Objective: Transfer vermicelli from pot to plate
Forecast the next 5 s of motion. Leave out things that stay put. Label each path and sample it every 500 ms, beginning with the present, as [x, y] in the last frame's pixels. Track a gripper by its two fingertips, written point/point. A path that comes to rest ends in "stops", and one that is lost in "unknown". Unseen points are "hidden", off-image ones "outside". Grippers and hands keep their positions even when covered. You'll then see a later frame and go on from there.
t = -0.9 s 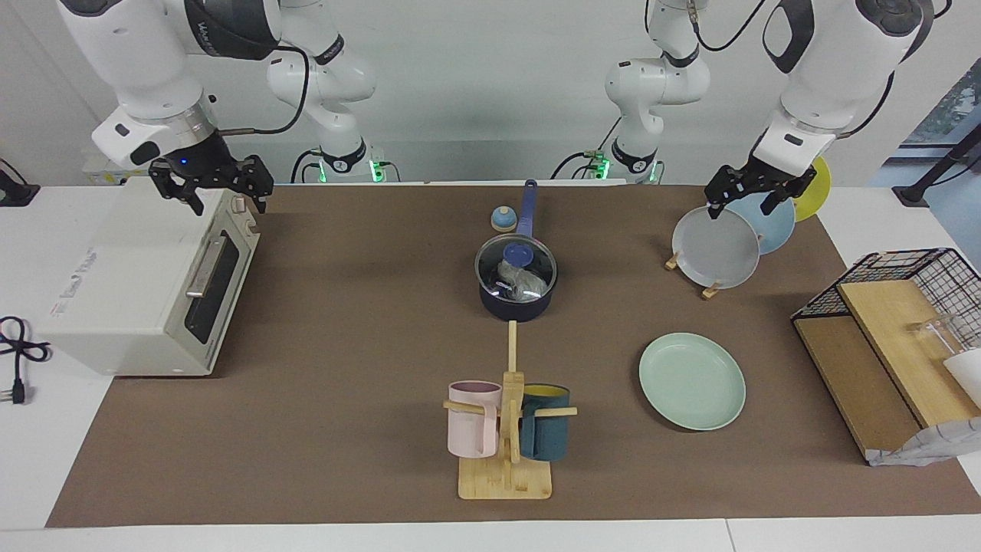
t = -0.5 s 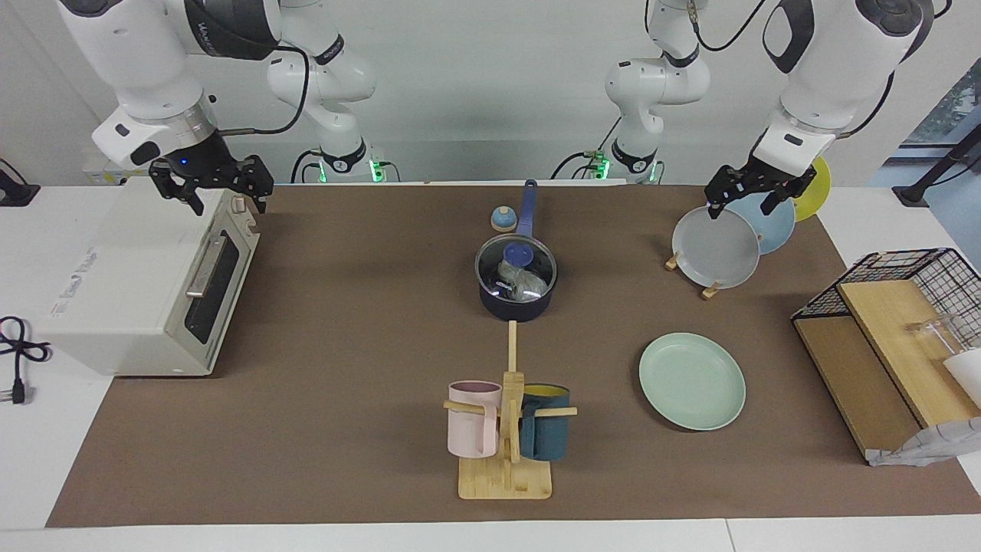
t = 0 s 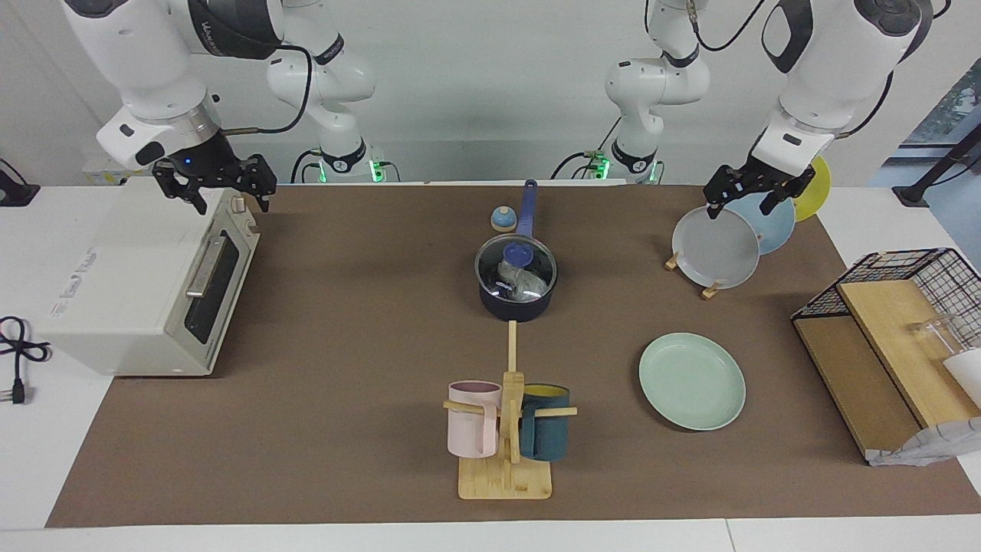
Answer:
glass lid with blue knob: [517, 267] [517, 267] [517, 267] [517, 267] [517, 267] [517, 267] [517, 267] [517, 267] [516, 268] [494, 278] [416, 305]
robot's left gripper: [715, 215]/[764, 211] [715, 215]/[764, 211] [716, 215]/[765, 211] [722, 217]/[770, 211] [731, 217]/[778, 211] [731, 217]/[778, 211] [731, 217]/[778, 211] [731, 217]/[778, 211] [729, 217]/[777, 211] [730, 218]/[778, 212] [691, 217]/[738, 214]
robot's right gripper: [206, 211]/[264, 208] [259, 212]/[315, 206] [384, 221]/[438, 218] [489, 241]/[537, 240] [497, 257]/[541, 256] [495, 261]/[537, 259] [496, 260]/[536, 258] [497, 259]/[534, 258] [502, 260]/[531, 258] [490, 262]/[521, 260] [401, 295]/[435, 288]

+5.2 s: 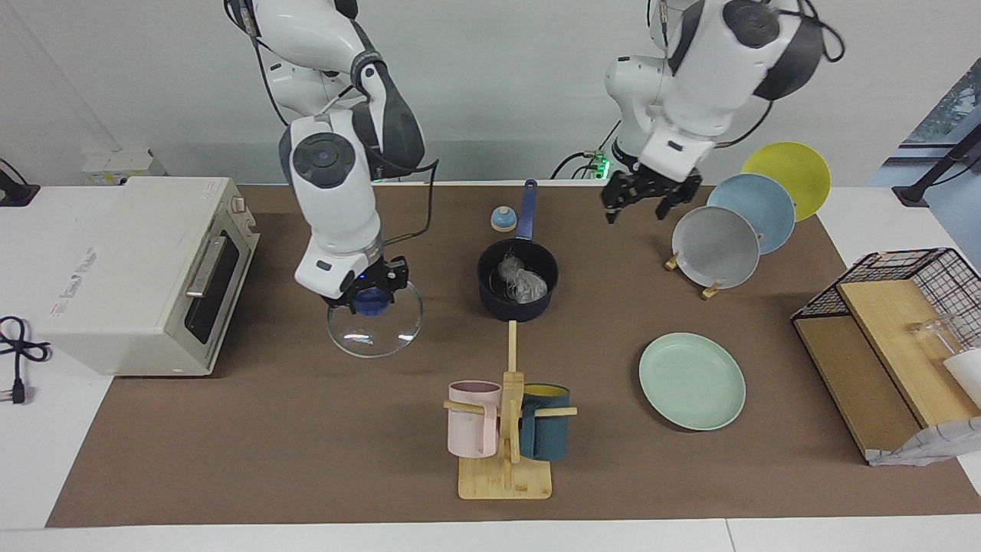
glass lid with blue knob: [374, 319] [331, 336] [330, 332] stops
white vermicelli bundle: [521, 282] [521, 282] [521, 283] [523, 285] [523, 287] [553, 274] [639, 275] [704, 341] [695, 371] stops
robot's left gripper: [616, 221]/[661, 217] [487, 261]/[527, 255] [496, 276]/[535, 269] [494, 291]/[532, 284] [508, 294]/[525, 291] [532, 276]/[538, 275] [664, 270]/[670, 269] [716, 352]/[722, 351] [699, 380]/[705, 379] [695, 380]/[717, 377] [730, 272]/[779, 268]
robot's right gripper: [358, 309]/[392, 300] [311, 330]/[344, 320] [312, 328]/[342, 319] [317, 326]/[349, 316] [305, 321]/[349, 307] [265, 275]/[317, 261] [228, 211]/[284, 203] [230, 213]/[284, 207] [220, 212]/[275, 208] stops

